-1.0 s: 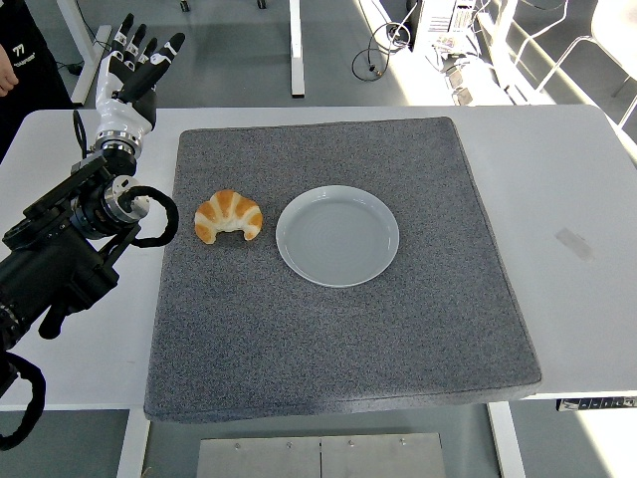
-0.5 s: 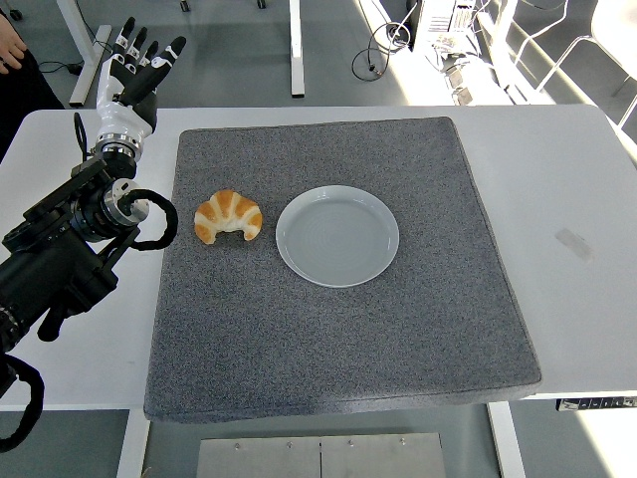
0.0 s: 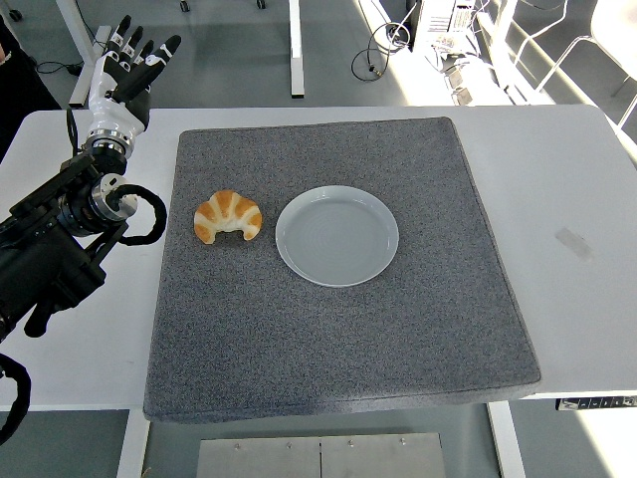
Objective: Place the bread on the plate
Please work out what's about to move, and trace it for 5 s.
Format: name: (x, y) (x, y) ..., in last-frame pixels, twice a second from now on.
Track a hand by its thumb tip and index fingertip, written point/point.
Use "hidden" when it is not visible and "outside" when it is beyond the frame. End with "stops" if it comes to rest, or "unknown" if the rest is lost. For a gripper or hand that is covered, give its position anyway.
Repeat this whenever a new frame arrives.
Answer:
five-fingered robot hand: (178, 38)/(128, 17) (176, 33)/(128, 5) (192, 38)/(148, 0) (237, 73)/(208, 4) (249, 146)/(249, 65) (232, 198)/(245, 120) (217, 222)/(234, 148) (220, 238)/(238, 167) (228, 241)/(246, 184) (230, 237)/(247, 196) (228, 219)/(243, 188)

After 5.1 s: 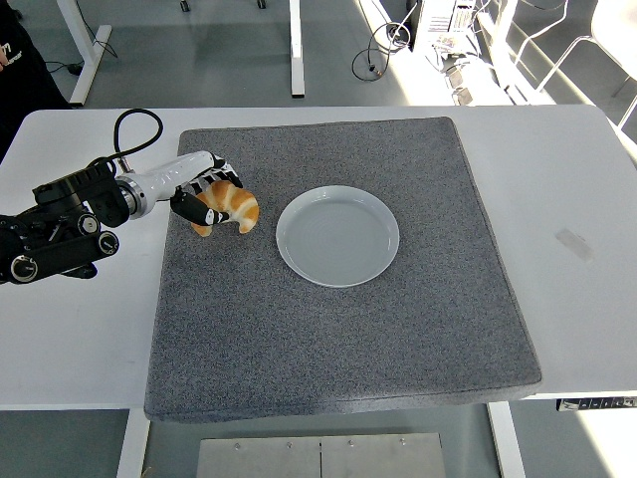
croissant bread: (225, 206) (237, 176) (262, 159) (304, 181) (323, 204) (329, 219) (328, 224) (331, 213) stops
five-fingered robot hand: (228, 216)/(242, 186) (240, 185)/(253, 155) (264, 170)/(277, 139) (306, 192)/(322, 162) (325, 214)/(342, 185) (331, 229)/(348, 201) (330, 236)/(348, 201) (338, 199)/(347, 140) (328, 141)/(315, 77) (254, 58)/(208, 17) (202, 46)/(152, 24)

